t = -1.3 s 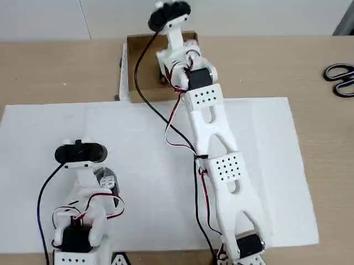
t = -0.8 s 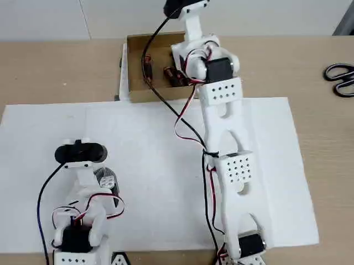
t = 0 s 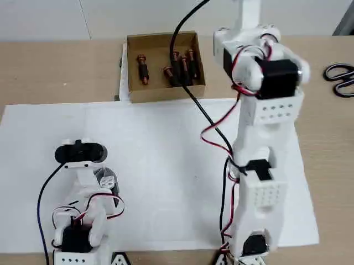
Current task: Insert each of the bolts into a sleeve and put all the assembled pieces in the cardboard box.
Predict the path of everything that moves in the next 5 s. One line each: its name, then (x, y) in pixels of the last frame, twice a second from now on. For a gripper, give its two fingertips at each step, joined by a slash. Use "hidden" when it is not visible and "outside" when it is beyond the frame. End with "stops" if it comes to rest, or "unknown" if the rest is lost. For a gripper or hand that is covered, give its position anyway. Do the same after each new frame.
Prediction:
right gripper: (232, 72)/(246, 71) (245, 109)/(258, 109) (257, 147)/(270, 148) (253, 164)/(265, 165) (245, 177)/(254, 177) (244, 178)/(254, 178) stops

